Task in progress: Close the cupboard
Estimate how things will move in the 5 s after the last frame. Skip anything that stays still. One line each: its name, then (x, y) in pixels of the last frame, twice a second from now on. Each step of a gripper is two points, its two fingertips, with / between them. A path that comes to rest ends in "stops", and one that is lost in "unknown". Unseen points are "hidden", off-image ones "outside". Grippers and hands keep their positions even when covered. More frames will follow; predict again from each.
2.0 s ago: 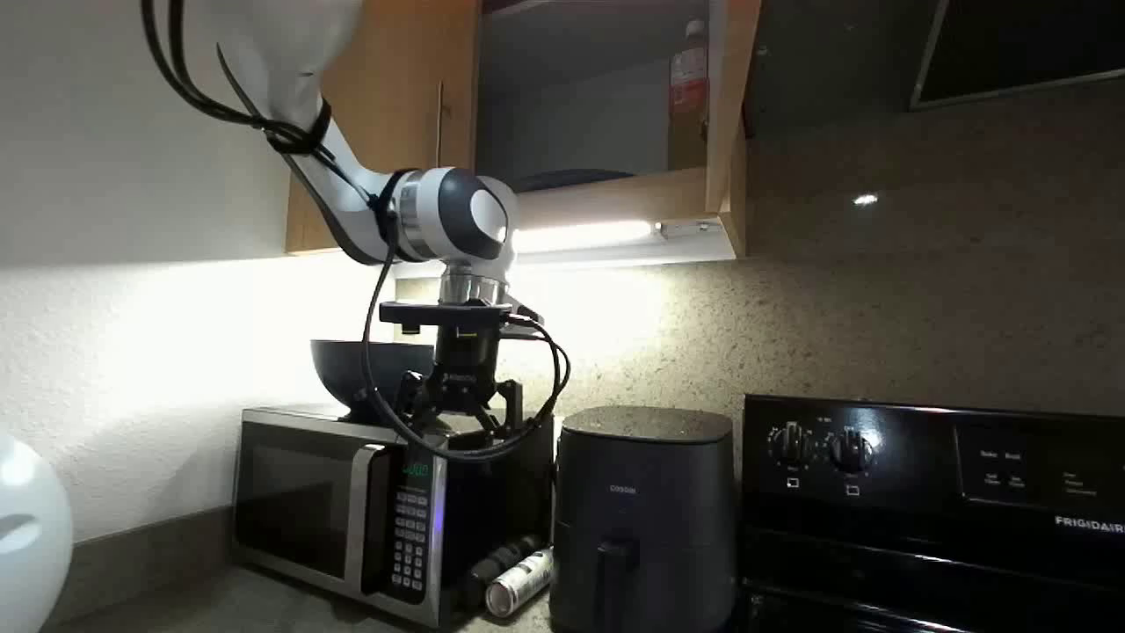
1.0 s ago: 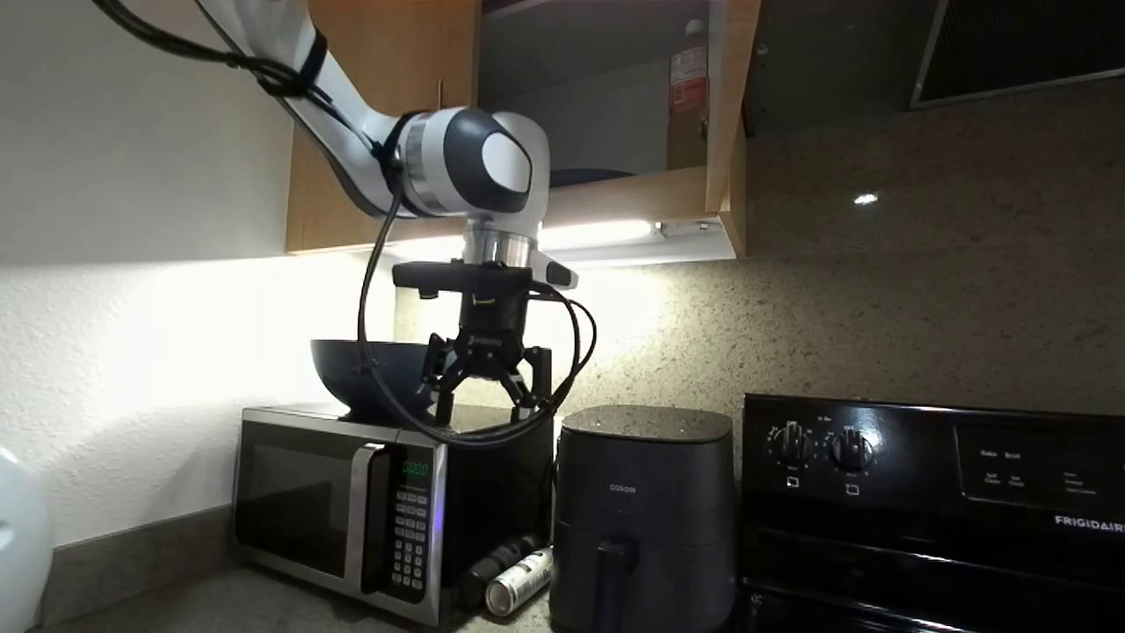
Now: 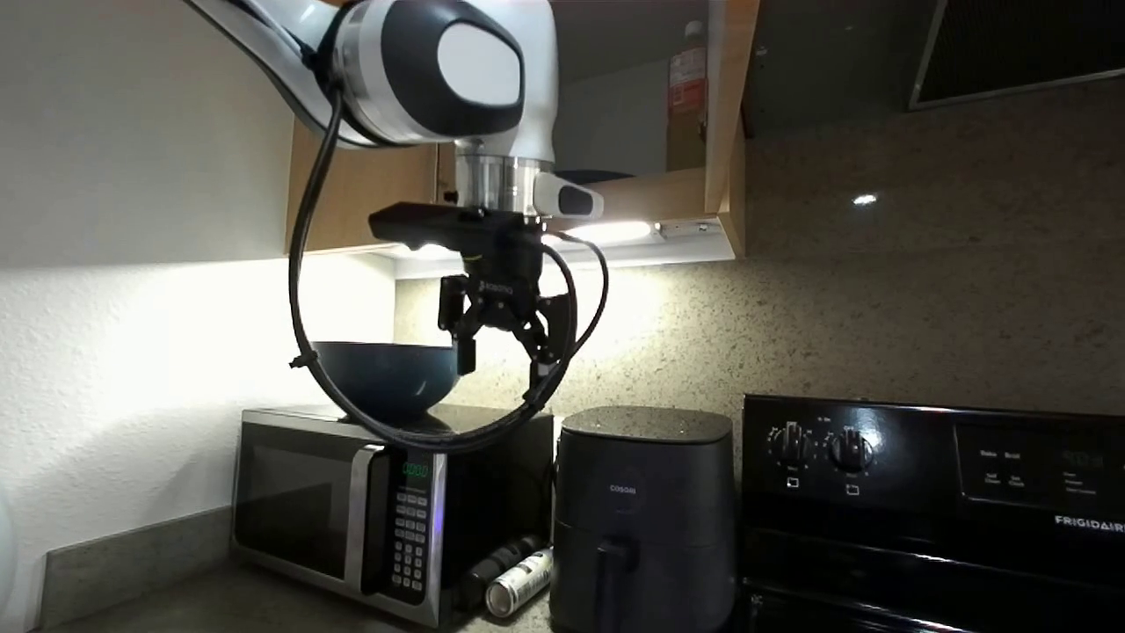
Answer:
wooden cupboard door: (733, 84) (733, 84) (733, 84) (733, 84) (733, 84) (733, 84) (735, 84) (733, 84) (712, 82) (691, 80) (656, 80)
gripper: (536, 396)/(471, 375) (596, 298)/(526, 271) (593, 296)/(523, 268) (634, 245)/(565, 204) (627, 230)/(563, 182) (689, 104)/(619, 50) (749, 8)/outside outside outside outside (583, 23)/outside

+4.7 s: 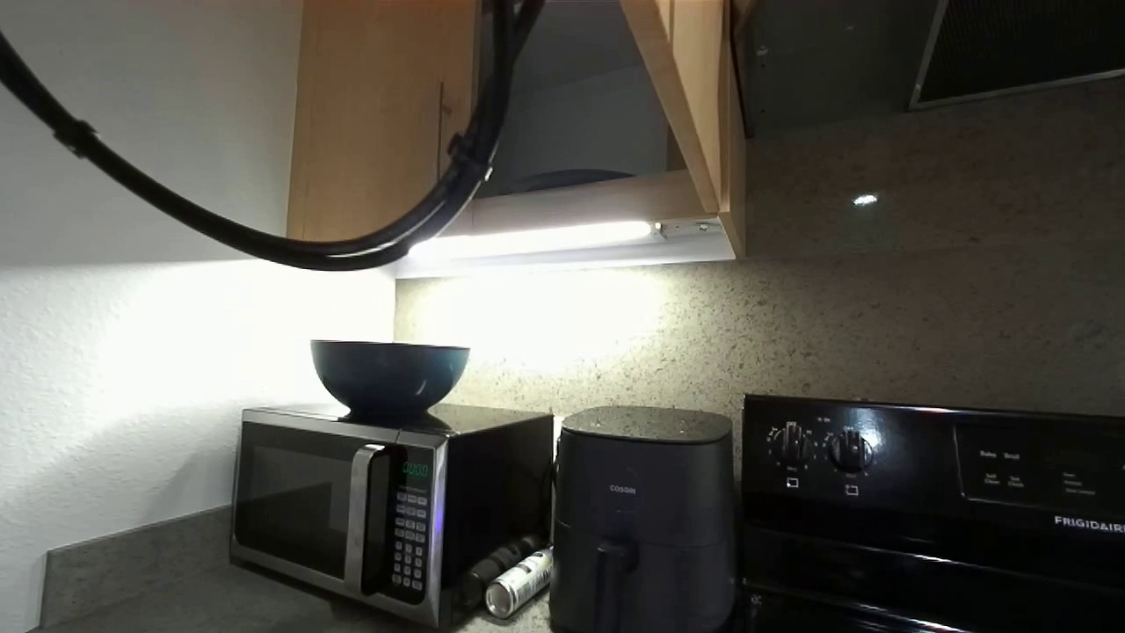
wooden cupboard door: (684, 79) (642, 81) (606, 83) (602, 81) (597, 80) (595, 79) (597, 77) (594, 78) (581, 83) (574, 86) (571, 88)
gripper: outside (538, 46)/(466, 2) (439, 186)/(374, 150) (443, 174)/(378, 136) (482, 53)/outside (492, 21)/outside outside outside (469, 29)/outside (408, 156)/(346, 111) (369, 235)/(301, 202)

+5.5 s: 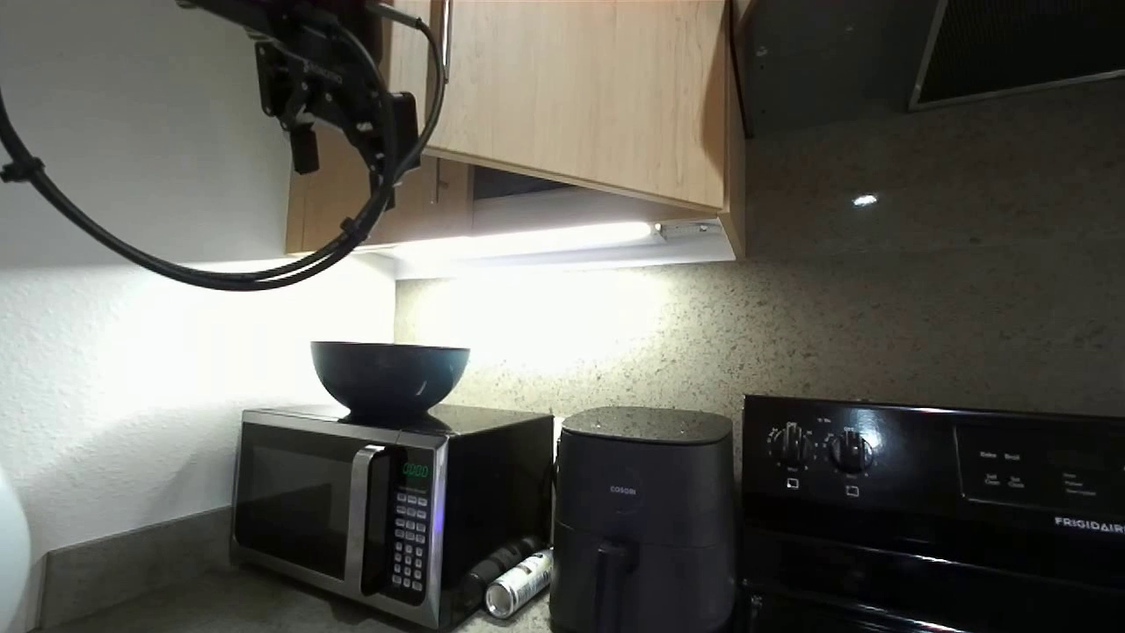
wooden cupboard door: (568, 90) (567, 90) (562, 93) (562, 96) (565, 100) (573, 104) (580, 106) (590, 109) stops
gripper: (382, 209)/(313, 174) (399, 120)/(325, 74) (433, 103)/(365, 54) (470, 70)/(405, 20) (442, 129)/(382, 84) (434, 180)/(376, 146) (464, 147)/(406, 114) (471, 119)/(409, 93) outside outside outside

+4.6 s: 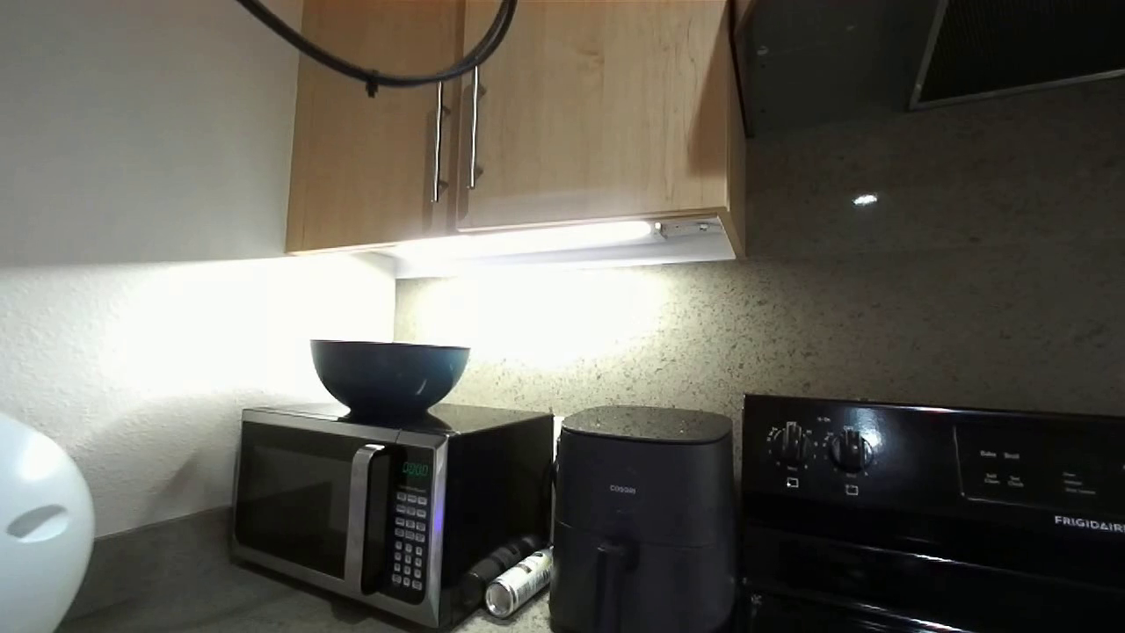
gripper: outside outside outside outside outside outside/(428, 3) (495, 28)/(441, 35) (500, 50)/(448, 56) (492, 58)/(441, 63) (485, 56)/(434, 63) (494, 75)/(445, 81)

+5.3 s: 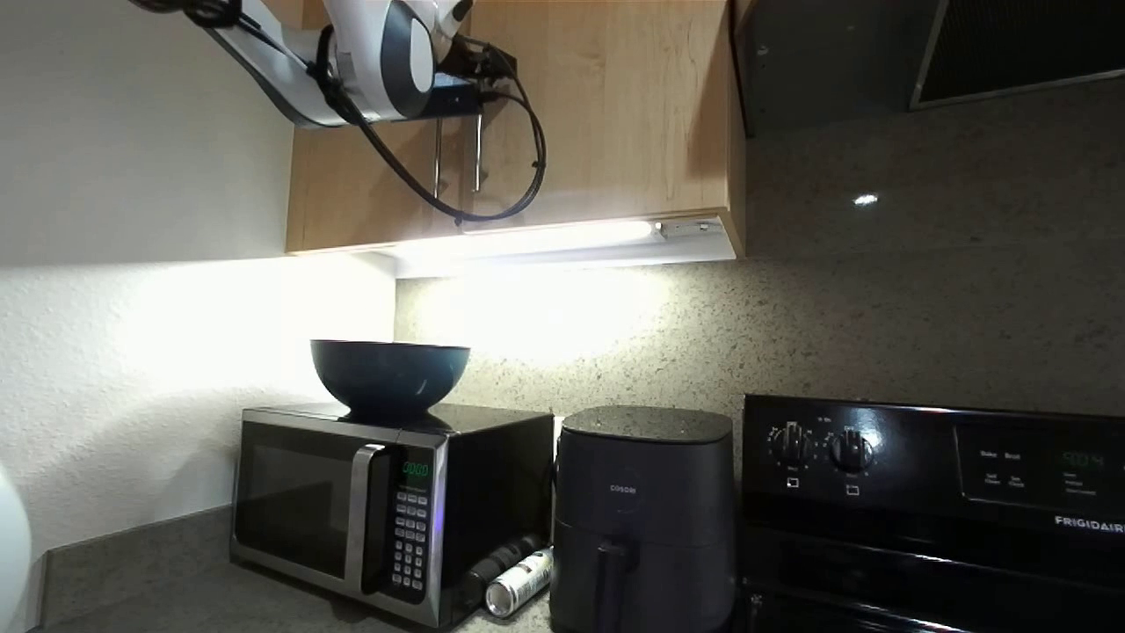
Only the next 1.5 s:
gripper: (500, 87)/(452, 91) (504, 91)/(457, 94) (481, 42)/(432, 46) outside

